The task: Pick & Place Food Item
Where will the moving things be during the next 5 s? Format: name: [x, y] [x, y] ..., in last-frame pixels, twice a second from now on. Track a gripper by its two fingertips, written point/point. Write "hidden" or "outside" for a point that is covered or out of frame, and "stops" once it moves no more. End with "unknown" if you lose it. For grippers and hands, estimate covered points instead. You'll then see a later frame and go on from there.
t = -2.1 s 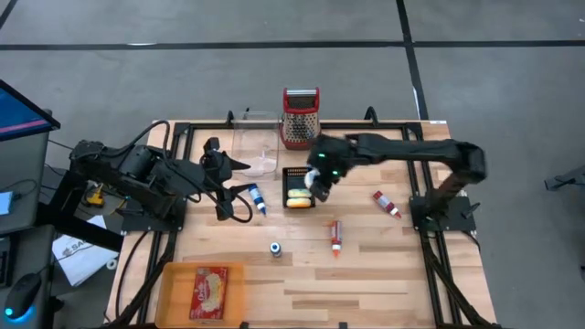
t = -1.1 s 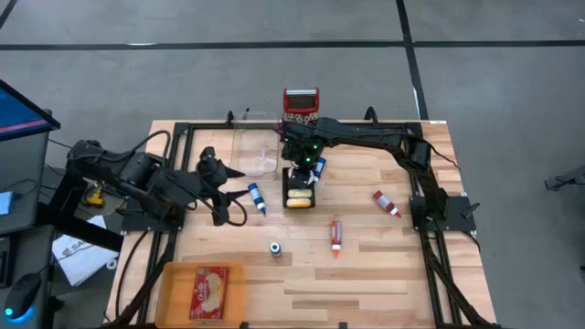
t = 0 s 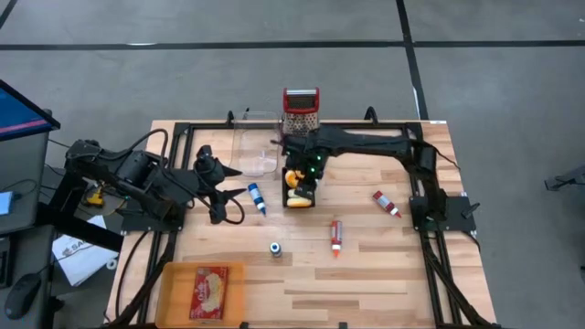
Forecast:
orange squeeze bottle: [335, 237] [335, 237] [335, 237] hidden [335, 237] hidden hidden [317, 257] [304, 265] [294, 264] [282, 266]
robot's left gripper: [243, 174]/[247, 189] [237, 182]/[241, 197] [235, 195]/[238, 209] [225, 197]/[226, 212] [210, 200]/[208, 216] [210, 203]/[207, 220] [210, 201]/[208, 217] [213, 202]/[210, 219] [267, 230]/[258, 253] [286, 249]/[273, 271] [289, 251]/[275, 272]
robot's right gripper: [305, 191]/[308, 183] [333, 220]/[340, 212] [333, 245]/[340, 242] [321, 249]/[337, 248] [327, 251]/[344, 251] [328, 244]/[344, 244] [334, 249]/[342, 248] [315, 274]/[321, 271] [301, 279]/[303, 277] [294, 278]/[296, 276] [283, 281]/[284, 279]

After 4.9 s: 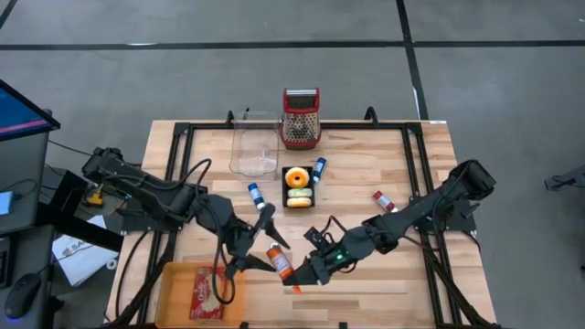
orange squeeze bottle: [282, 267] [281, 265] [279, 263] [273, 253] [253, 225] [240, 173] [242, 144] [252, 146] [254, 149] stops
robot's left gripper: [290, 250]/[276, 271] [288, 251]/[275, 270] [283, 257]/[275, 268] [278, 249]/[272, 259] [255, 223]/[249, 233] [237, 169]/[239, 179] [237, 145]/[242, 149] [253, 145]/[258, 148] [252, 140]/[259, 143] [251, 137]/[259, 144] [247, 177]/[246, 191]
robot's right gripper: [283, 282]/[284, 281] [281, 276]/[282, 274] [281, 275]/[282, 273] [278, 267]/[279, 264] [275, 259]/[277, 256] [290, 271]/[296, 267] [294, 268]/[301, 265] [295, 264]/[303, 261] stops

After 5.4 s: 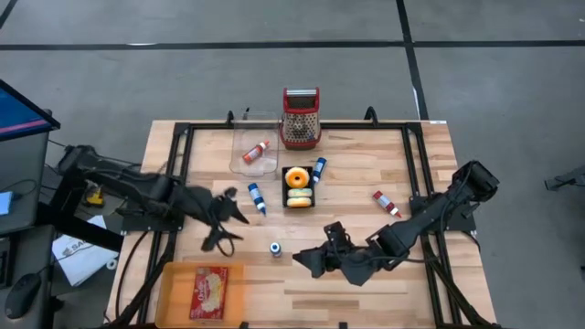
blue squeeze bottle: [275, 249] [276, 249] [278, 248] [278, 251] [279, 254] [279, 255] [282, 249] [282, 209] [257, 147] [265, 153] [269, 156]
robot's left gripper: [249, 223]/[244, 238] [276, 244]/[271, 262] [281, 239]/[278, 255] [278, 241]/[279, 256] [272, 242]/[276, 256] [275, 255]/[278, 270] [276, 250]/[278, 257] [281, 209]/[285, 217] [255, 149]/[262, 154] [260, 149]/[267, 154] [267, 172]/[268, 183]

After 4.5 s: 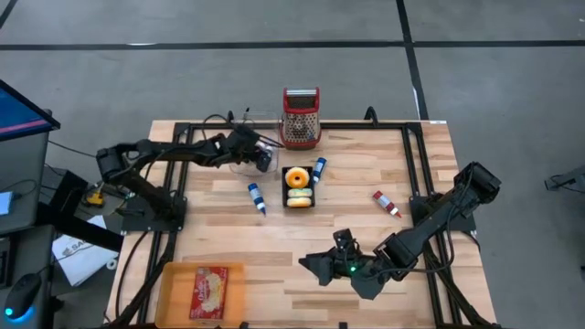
blue squeeze bottle: [257, 198] [257, 198] [258, 199] [259, 199] [260, 199] [259, 187] [256, 166] [254, 146] [257, 142] [263, 142] [267, 143]
robot's left gripper: [260, 149]/[267, 154] [267, 172]/[268, 183] [257, 203]/[248, 217] [263, 199]/[253, 210] [266, 200]/[257, 209] [262, 204]/[259, 209] [272, 185]/[272, 192] [259, 127]/[264, 131] [262, 123]/[268, 127] [255, 113]/[262, 118] [261, 154]/[261, 164]
robot's right gripper: [300, 260]/[307, 257] [300, 260]/[306, 256] [299, 259]/[305, 256] [298, 258]/[305, 255] [298, 258]/[305, 255] [299, 258]/[306, 255] [299, 257]/[306, 254] [299, 254]/[306, 251] [300, 248]/[307, 246] [317, 227]/[325, 226] [337, 193]/[345, 185]

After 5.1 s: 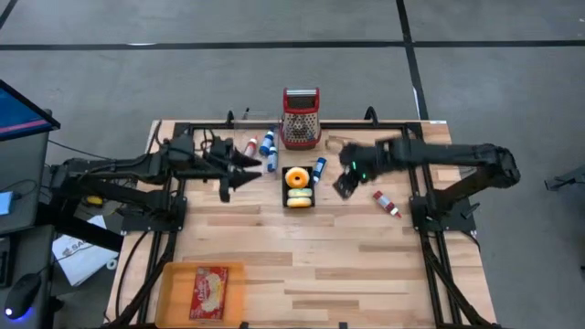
blue squeeze bottle: [318, 170] [318, 170] [318, 170] [318, 170] [319, 174] [333, 184] [347, 186] [346, 186] [346, 185] [335, 187] [301, 182]
robot's left gripper: [262, 162]/[262, 172] [258, 173]/[259, 183] [254, 185]/[254, 196] [254, 185]/[253, 196] [254, 185]/[253, 195] [254, 185]/[253, 196] [254, 187]/[253, 198] [254, 192]/[251, 203] stops
robot's right gripper: [340, 183]/[348, 176] [329, 150]/[337, 149] [325, 154]/[332, 157] [316, 156]/[322, 159] [311, 162]/[317, 164] [321, 175]/[329, 177] [351, 181]/[359, 182] [345, 187]/[356, 186] [341, 192]/[352, 192] [337, 189]/[345, 188] [294, 189]/[301, 187]

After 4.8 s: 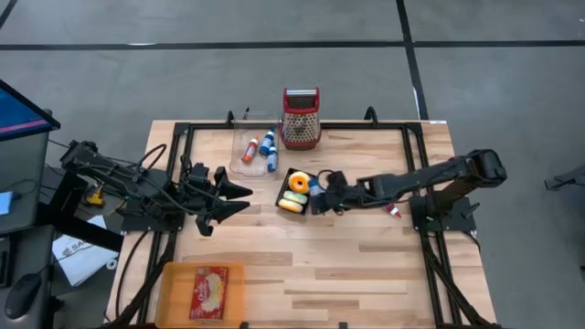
blue squeeze bottle: [318, 193] [276, 165] [260, 154] [256, 160] [254, 164] stops
red squeeze bottle: [387, 204] [387, 204] [387, 204] [387, 204] [387, 204] hidden hidden [387, 204] [386, 204] [376, 205] [350, 199]
robot's left gripper: [252, 193]/[250, 204] [249, 192]/[247, 203] [239, 186]/[235, 197] [239, 187]/[235, 198] [238, 187]/[235, 198] [238, 191]/[234, 203] [239, 189]/[235, 201] [238, 176]/[234, 187] [243, 179]/[239, 190] stops
robot's right gripper: [314, 200]/[321, 199] [268, 169]/[274, 168] [256, 164]/[263, 163] [255, 155]/[264, 153] [260, 170]/[269, 167] [342, 217]/[354, 208] [390, 211]/[402, 205] [388, 207]/[399, 201] [384, 207]/[395, 200] [380, 216]/[390, 210] [333, 203]/[339, 202]

